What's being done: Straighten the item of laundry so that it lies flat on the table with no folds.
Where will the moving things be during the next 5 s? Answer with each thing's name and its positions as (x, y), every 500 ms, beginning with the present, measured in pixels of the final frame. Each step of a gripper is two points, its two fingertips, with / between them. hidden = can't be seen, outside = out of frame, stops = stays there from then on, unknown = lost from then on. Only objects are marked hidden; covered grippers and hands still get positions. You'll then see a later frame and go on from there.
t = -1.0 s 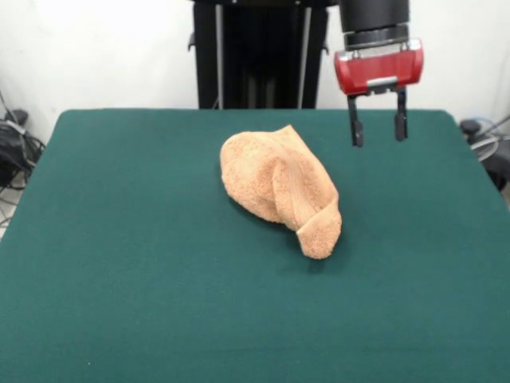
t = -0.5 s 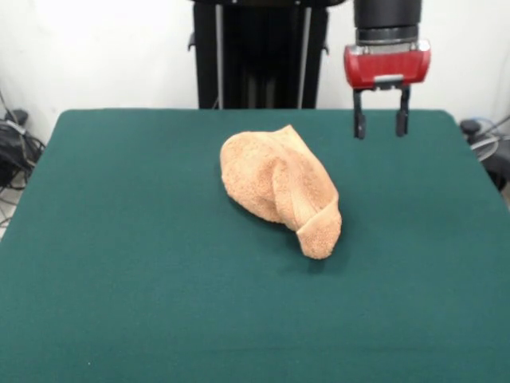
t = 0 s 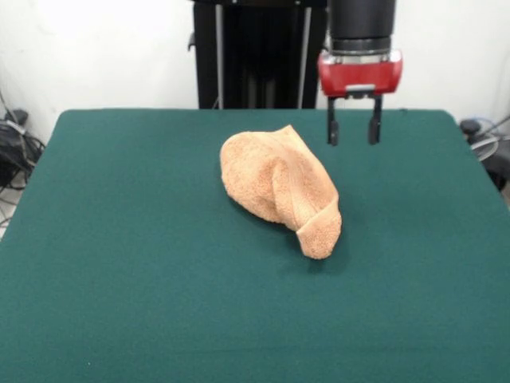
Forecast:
orange towel: (283, 184) (283, 184) (283, 184) (284, 185) (284, 186) (278, 185) (274, 183) (273, 183) (273, 183) (268, 187) (263, 188)
robot gripper: (333, 144)/(374, 143) (313, 153)/(352, 153) (300, 157)/(338, 158) (303, 163)/(339, 164) (305, 166)/(339, 168) (295, 163)/(329, 166) (276, 148)/(313, 153) (261, 141)/(297, 148) (251, 143)/(286, 150) (228, 156)/(262, 163) (222, 172)/(256, 175)

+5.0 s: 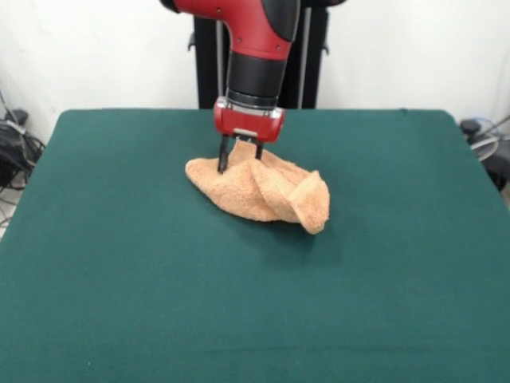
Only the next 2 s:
orange towel: (263, 188) (263, 187) (265, 190) (283, 176) (296, 122)
robot gripper: (222, 172)/(256, 175) (233, 173)/(249, 175) (236, 170)/(252, 172) (262, 143)/(277, 145) (277, 77)/(293, 83)

